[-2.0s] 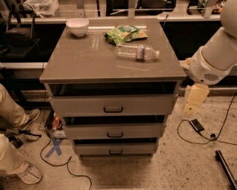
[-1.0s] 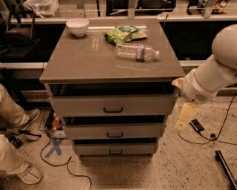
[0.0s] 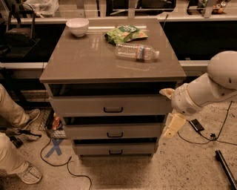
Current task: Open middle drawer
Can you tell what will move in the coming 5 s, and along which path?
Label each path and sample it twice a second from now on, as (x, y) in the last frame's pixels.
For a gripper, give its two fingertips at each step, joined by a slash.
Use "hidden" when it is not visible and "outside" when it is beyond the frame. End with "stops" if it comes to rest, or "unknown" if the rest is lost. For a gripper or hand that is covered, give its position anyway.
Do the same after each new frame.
robot gripper: (160, 92)/(166, 138) (153, 106)/(162, 150) (147, 121)/(158, 161) (145, 121)/(155, 161) (141, 119)/(147, 158) (137, 118)/(142, 155) (133, 117)/(136, 152) (131, 118)/(133, 150) (132, 121)/(132, 146) (132, 124)/(131, 142) (131, 127)/(131, 139)

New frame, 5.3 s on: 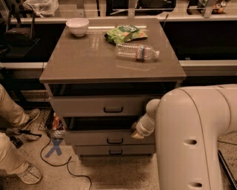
grey drawer with black handle: (114, 131) (114, 133) (114, 134) (114, 134) (114, 134) (114, 134) (114, 135) (114, 136) stops
robot gripper: (131, 130)/(132, 137) (131, 133)/(132, 139) (132, 130)/(132, 145) (133, 123)/(134, 153) (133, 121)/(134, 155) (134, 124)/(137, 159) (134, 127)/(137, 157) (133, 131)/(135, 152) (133, 135)/(133, 147) stops

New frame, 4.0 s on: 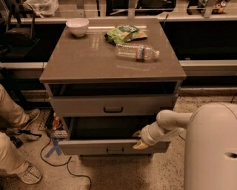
grey drawer with black handle: (114, 137) (114, 137) (114, 137) (114, 137) (114, 137) (114, 137) (114, 139) (114, 141) (114, 144) stops
robot gripper: (133, 135)/(133, 147) (133, 136)/(133, 148) (133, 136)/(133, 148) (133, 135)/(134, 151) (133, 131)/(137, 159) (133, 131)/(139, 163) (136, 138)/(138, 161) (137, 145)/(138, 159) (137, 151)/(139, 162) stops

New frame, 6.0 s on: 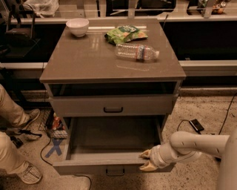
robot gripper: (139, 156)/(140, 168) (141, 152)/(143, 175) (143, 148)/(147, 182) (145, 148)/(148, 184) (145, 155)/(146, 179) (145, 162)/(147, 177) (146, 165)/(147, 179) (148, 162)/(150, 185) (152, 150)/(157, 189) (161, 140)/(163, 183) (170, 125)/(172, 169)

